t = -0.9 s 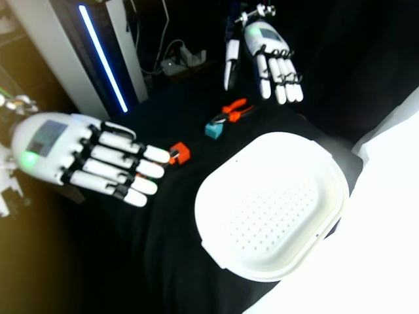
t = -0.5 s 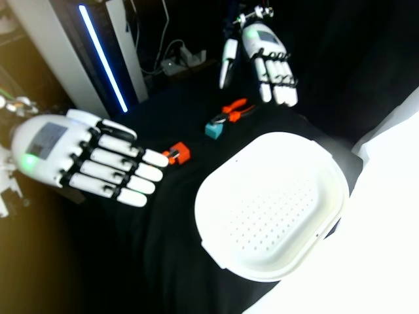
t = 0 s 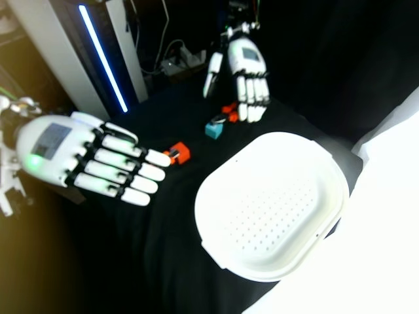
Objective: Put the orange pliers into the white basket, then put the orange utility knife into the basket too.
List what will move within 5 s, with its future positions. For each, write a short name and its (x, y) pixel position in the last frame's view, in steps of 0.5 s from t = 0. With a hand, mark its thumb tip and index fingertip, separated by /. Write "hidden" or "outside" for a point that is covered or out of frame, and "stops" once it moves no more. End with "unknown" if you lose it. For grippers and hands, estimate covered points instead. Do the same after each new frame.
orange pliers: (232, 112) (232, 112) (230, 105) (250, 105) (270, 105) (267, 139) (265, 174) (264, 181) stops
orange and black utility knife: (148, 175) (148, 175) (148, 175) (148, 175) (148, 175) (148, 175) (148, 175) (148, 175) (148, 175) (147, 175) (134, 164)
left robot hand: (137, 141)/(169, 162) (137, 141)/(170, 162) (139, 141)/(172, 161) (139, 141)/(173, 161) (139, 142)/(173, 161) (139, 145)/(173, 163) (140, 147)/(173, 164) (140, 139)/(175, 155) (149, 152)/(185, 166) (151, 164)/(178, 175) (140, 148)/(165, 152)
right robot hand: (206, 96)/(242, 119) (222, 108)/(238, 125) (218, 108)/(233, 115) (235, 111)/(252, 117) (252, 114)/(272, 120) (243, 135)/(277, 157) (235, 156)/(282, 193) (240, 114)/(308, 139) (241, 78)/(295, 72) (242, 73)/(300, 66) (244, 69)/(304, 61)

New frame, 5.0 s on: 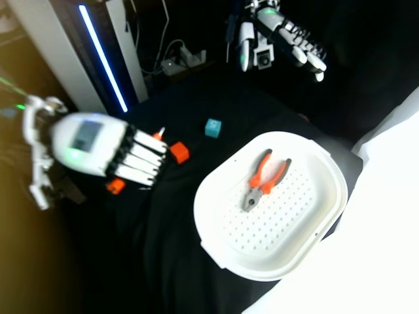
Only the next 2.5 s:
orange and black utility knife: (134, 164) (185, 167) (228, 204) (238, 216) (244, 223) (244, 223)
left robot hand: (140, 148)/(165, 152) (194, 149)/(226, 151) (237, 186)/(260, 190) (219, 153)/(262, 167) (184, 124)/(233, 135) (124, 102)/(159, 90)
right robot hand: (244, 69)/(304, 61) (244, 71)/(301, 65) (250, 75)/(302, 69) (248, 74)/(301, 69) (247, 69)/(303, 61) (250, 56)/(310, 40)

